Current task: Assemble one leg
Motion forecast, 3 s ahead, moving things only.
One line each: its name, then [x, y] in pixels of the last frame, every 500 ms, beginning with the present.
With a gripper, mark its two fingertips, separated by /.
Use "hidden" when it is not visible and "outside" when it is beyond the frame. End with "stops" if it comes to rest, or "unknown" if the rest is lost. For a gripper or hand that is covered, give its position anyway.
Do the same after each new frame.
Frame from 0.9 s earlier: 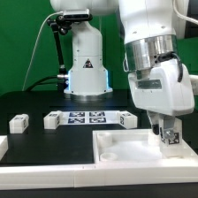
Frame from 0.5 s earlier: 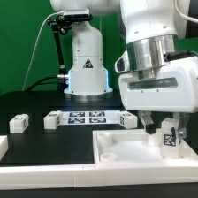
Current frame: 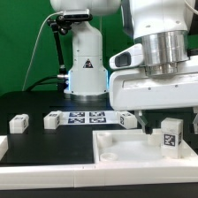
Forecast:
white table leg with tags: [172, 139] [172, 139] [172, 138] [172, 138] [171, 138] [165, 139] [164, 139]
white square tabletop: [140, 148] [140, 148] [140, 148] [140, 148] [139, 147] [134, 146] [134, 146]
gripper: [153, 133]/[190, 132] [157, 134]/[185, 132] [162, 133]/[178, 133] [163, 131]/[175, 132] [169, 131]/[172, 134] [164, 131]/[162, 135] [161, 130]/[167, 137]

